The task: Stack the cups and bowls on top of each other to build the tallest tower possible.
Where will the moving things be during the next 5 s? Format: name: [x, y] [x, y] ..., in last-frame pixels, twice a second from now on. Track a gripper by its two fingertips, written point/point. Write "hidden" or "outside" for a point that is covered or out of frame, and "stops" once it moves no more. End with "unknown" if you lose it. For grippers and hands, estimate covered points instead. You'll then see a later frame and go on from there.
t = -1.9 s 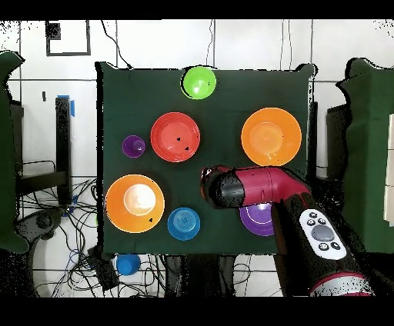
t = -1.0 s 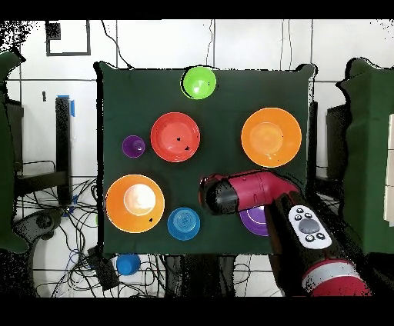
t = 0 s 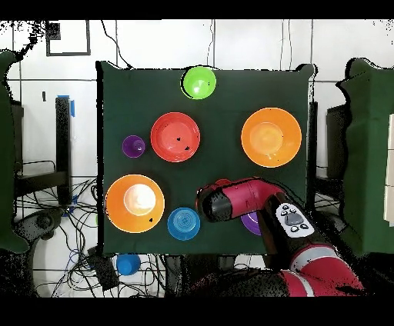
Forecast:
red cup: [223, 190] [224, 190] [226, 187] [230, 174] hidden hidden hidden [202, 101] [202, 82] [206, 66] [209, 61]
gripper: [210, 190]/[217, 189] [215, 188]/[215, 188] [216, 186]/[216, 186] [219, 173]/[219, 173] [219, 166]/[219, 166] [206, 157]/[206, 157] [196, 131]/[196, 131] [192, 101]/[192, 101] [188, 78]/[188, 78] [192, 58]/[192, 58] [197, 55]/[197, 55]

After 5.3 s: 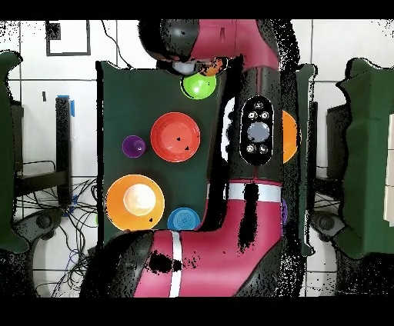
red cup: [211, 63] [205, 59] [201, 60] [203, 65] [202, 70] [199, 72] [197, 73] [197, 75] [197, 78] [197, 82] [196, 84]
gripper: [198, 57]/[198, 57] [197, 56]/[197, 56] [192, 52]/[192, 52] [194, 58]/[194, 58] [195, 63]/[195, 63] [192, 66]/[192, 66] [187, 68]/[187, 68] [189, 70]/[189, 70] [193, 73]/[193, 73] [192, 75]/[192, 75] [190, 80]/[190, 80]

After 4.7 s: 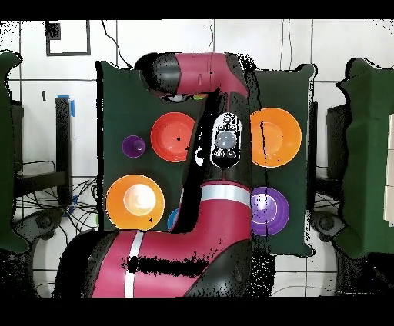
gripper: [191, 79]/[191, 79] [188, 81]/[188, 81] [186, 83]/[186, 83] [187, 85]/[187, 85] [190, 86]/[190, 86] [192, 87]/[192, 87] [190, 86]/[190, 86] [188, 85]/[191, 86] [182, 84]/[194, 86] stops

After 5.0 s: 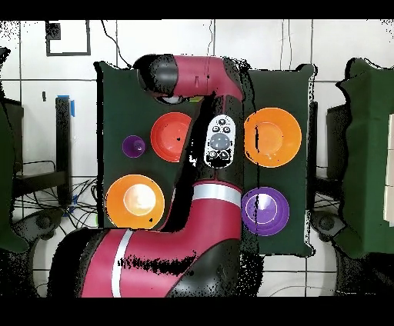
gripper: [181, 82]/[193, 85] [178, 73]/[191, 76] [173, 67]/[187, 71] [159, 78]/[173, 82] [143, 99]/[156, 104] [140, 112]/[152, 117] [144, 116]/[156, 122] [138, 116]/[150, 123] [129, 118]/[140, 125] [125, 118]/[136, 126] [124, 122]/[134, 129]

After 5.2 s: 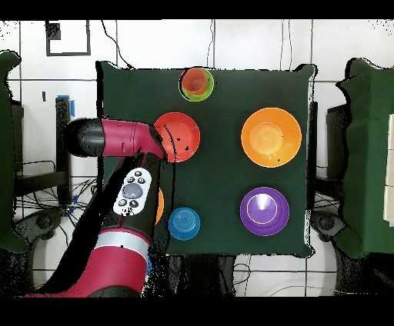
purple cup: hidden hidden [131, 142] [131, 142] [132, 141] [132, 143] [132, 148] [132, 150] stops
gripper: [123, 125]/[133, 133] [126, 137]/[136, 144] [124, 135]/[133, 143] [125, 132]/[135, 139] [125, 132]/[135, 139] [126, 132]/[135, 140] [129, 136]/[138, 143] [131, 139]/[140, 147] [129, 141]/[139, 149] [127, 143]/[136, 151] [128, 147]/[138, 154]

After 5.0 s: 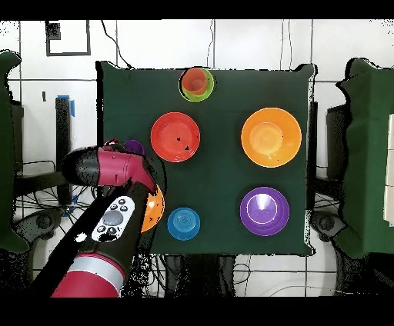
purple cup: [134, 151] [131, 151] [132, 150] [132, 150] [133, 150] [132, 150] [132, 150] [133, 150] [133, 150] [137, 147] [147, 141]
red bowl: [175, 137] [175, 137] [175, 137] [175, 137] [175, 137] [175, 137] [175, 137] [175, 137] [175, 137] [178, 136] [184, 135]
gripper: [128, 147]/[138, 154] [121, 151]/[130, 158] [115, 152]/[124, 159] [117, 151]/[127, 159] [126, 152]/[135, 159] [124, 154]/[133, 162] [125, 154]/[134, 161] [130, 153]/[139, 161] [136, 151]/[145, 159] [145, 147]/[153, 155] [153, 147]/[154, 148]

